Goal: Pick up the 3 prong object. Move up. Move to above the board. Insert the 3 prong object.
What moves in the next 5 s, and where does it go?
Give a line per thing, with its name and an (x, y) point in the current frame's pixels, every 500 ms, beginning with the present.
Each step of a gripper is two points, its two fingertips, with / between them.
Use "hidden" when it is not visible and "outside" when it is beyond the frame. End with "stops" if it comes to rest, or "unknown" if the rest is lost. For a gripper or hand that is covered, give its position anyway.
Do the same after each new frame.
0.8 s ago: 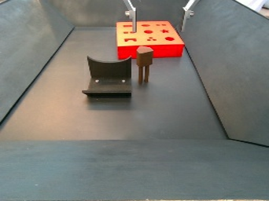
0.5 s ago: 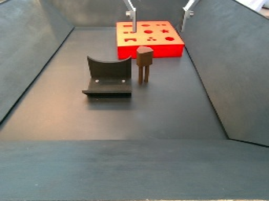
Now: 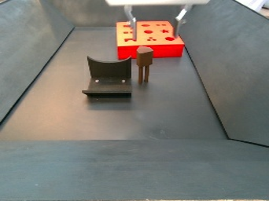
brown three-prong peg: (144, 63) (144, 63) (144, 63) (141, 63) (140, 63) (140, 54) (140, 45) (141, 28) (142, 11) (142, 1) hidden
gripper: (137, 38)/(172, 37) (125, 55)/(154, 51) (125, 61)/(153, 55) (133, 61)/(146, 59) (132, 62)/(145, 59) (131, 58)/(144, 56) (132, 44)/(146, 42) (130, 19)/(146, 19) outside outside outside

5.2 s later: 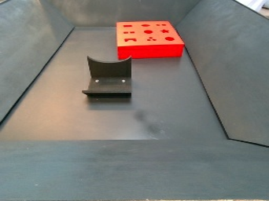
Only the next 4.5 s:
brown three-prong peg: hidden hidden hidden hidden (154, 3) (155, 8) (155, 15) (153, 21) (153, 28) (153, 34)
gripper: outside outside outside outside outside (148, 4)/(160, 3) (149, 12)/(160, 11) (147, 19)/(157, 18) (148, 23)/(159, 22) (147, 33)/(157, 31)

